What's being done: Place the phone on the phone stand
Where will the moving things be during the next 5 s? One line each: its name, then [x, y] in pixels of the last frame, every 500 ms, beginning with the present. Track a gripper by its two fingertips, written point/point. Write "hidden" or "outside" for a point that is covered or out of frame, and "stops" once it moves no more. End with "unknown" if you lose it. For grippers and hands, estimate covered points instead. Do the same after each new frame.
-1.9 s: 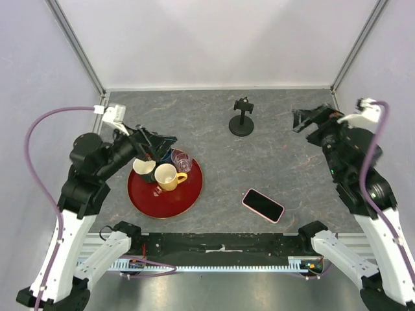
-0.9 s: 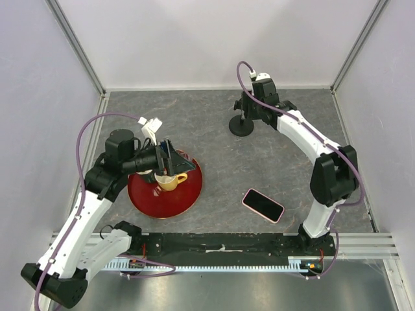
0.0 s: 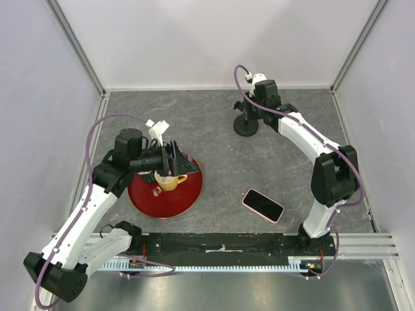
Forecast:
black phone stand: [246, 119] [233, 134] [228, 141] stops
robot's left gripper: [187, 169]/[198, 169] [206, 157]/[219, 158] [211, 137]/[225, 142] [211, 134]/[224, 136] [211, 136]/[223, 134] [213, 136]/[224, 135] [210, 135]/[220, 132] [210, 134]/[219, 130] [211, 139]/[220, 136] [216, 136]/[225, 133] [220, 134]/[224, 132]
robot's right gripper: [245, 113]/[249, 112] [234, 131]/[237, 128] [232, 137]/[236, 133] [236, 149]/[252, 143] [233, 135]/[247, 142] [238, 130]/[243, 141] [233, 129]/[236, 138] [232, 132]/[234, 136] [232, 131]/[235, 136] [233, 134]/[236, 137] [233, 132]/[235, 134]

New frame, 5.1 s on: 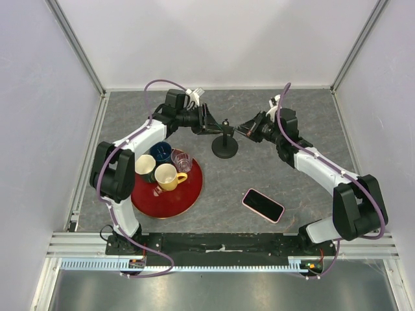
robot's left gripper: [219, 133]/[223, 131] [221, 133]/[225, 131] [221, 140]/[224, 138] [211, 138]/[217, 134] [213, 137]/[217, 135] [216, 139]/[218, 138] [222, 145]/[222, 145] [211, 141]/[223, 139] [216, 121]/[237, 122] [214, 128]/[235, 131] [217, 127]/[235, 129]
robot's right gripper: [235, 128]/[235, 128] [236, 123]/[243, 128] [242, 132]/[252, 138] [229, 132]/[246, 133] [225, 131]/[239, 133] [225, 128]/[233, 130] [222, 129]/[224, 129] [231, 123]/[246, 125] [256, 127]/[273, 132] [264, 130]/[281, 136] [265, 132]/[281, 138]

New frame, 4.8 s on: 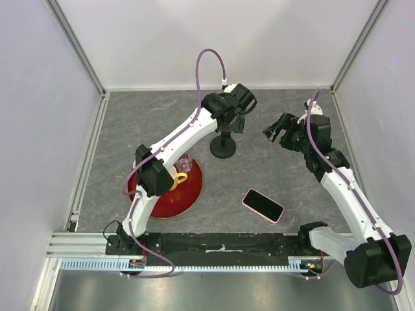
robot's left gripper: [214, 127]/[234, 130] [221, 128]/[232, 129] [222, 130]/[231, 130] [221, 133]/[230, 131] [219, 133]/[225, 129] [219, 133]/[222, 129] [216, 145]/[223, 135] [213, 152]/[222, 153] [252, 171]/[259, 174] [260, 183]/[264, 185] [253, 186]/[256, 187]
robot's right gripper: [265, 130]/[281, 137] [265, 132]/[281, 139] [259, 136]/[274, 142] [252, 138]/[263, 145] [251, 134]/[261, 142] [251, 139]/[260, 147] [251, 146]/[264, 152] [249, 184]/[260, 184] [261, 218]/[262, 218] [260, 219]/[261, 219] [259, 210]/[263, 212]

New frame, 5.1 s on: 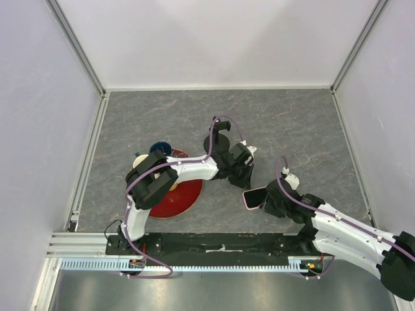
phone in pink case: [263, 196] [255, 190] [255, 190] [255, 190] [256, 191] [256, 191] [254, 188] [247, 179] [242, 180] [242, 181] [226, 187]
robot's left gripper: [247, 188]/[249, 189] [231, 191]/[236, 193] [194, 167]/[208, 172] [184, 176]/[199, 181] [184, 176]/[199, 181] [184, 178]/[198, 182] [186, 178]/[201, 182] [205, 170]/[219, 170] [225, 169]/[236, 168] [238, 171]/[239, 171] [223, 178]/[223, 178]
robot's right gripper: [261, 206]/[266, 208] [253, 192]/[273, 197] [246, 182]/[266, 188] [248, 184]/[267, 193] [248, 184]/[267, 193] [254, 188]/[264, 193] [249, 185]/[264, 188] [240, 180]/[254, 174] [234, 183]/[245, 173] [235, 184]/[246, 173] [225, 199]/[235, 185]

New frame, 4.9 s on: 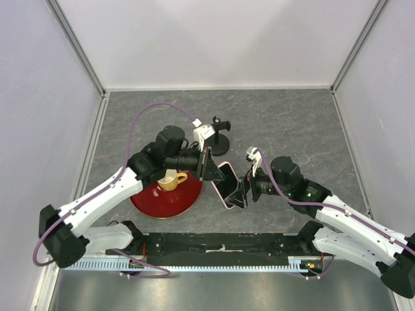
phone in pink case: [226, 185] [222, 200] [224, 200] [228, 198] [228, 196] [227, 194] [212, 187] [194, 176] [195, 157] [196, 137] [195, 135]
robot's left gripper: [224, 177]/[225, 177] [219, 191]/[219, 192] [221, 186]/[223, 191] [223, 182]/[225, 188] [228, 181]/[229, 184] [229, 180]/[229, 182] [219, 175]/[219, 175] [186, 168]/[187, 168] [192, 145]/[193, 146] [194, 117]/[195, 118] [192, 125]/[193, 126]
robot's right gripper: [225, 198]/[236, 185] [221, 209]/[221, 199] [219, 204]/[219, 203] [222, 202]/[222, 201] [222, 199]/[221, 198] [221, 198]/[221, 197] [219, 198]/[224, 185] [233, 176]/[252, 171] [237, 136]/[248, 134] [231, 126]/[240, 122] [228, 127]/[236, 123]

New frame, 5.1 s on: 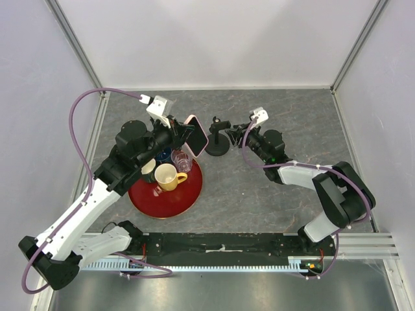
phone in pink case: [195, 136] [195, 136] [206, 137] [229, 133] [229, 129] [234, 123] [236, 122] [233, 122] [228, 127] [220, 129] [216, 131]
robot's left gripper: [192, 125]/[193, 125] [191, 124]/[192, 125] [204, 129]/[205, 130] [231, 125]/[231, 127] [231, 123]/[231, 124] [237, 116]/[237, 117] [239, 115]/[239, 116] [236, 114]/[236, 115] [231, 118]/[232, 119] [218, 118]/[219, 119] [215, 117]/[217, 118]
robot's right gripper: [226, 129]/[233, 126] [227, 126]/[233, 124] [225, 121]/[225, 121] stops

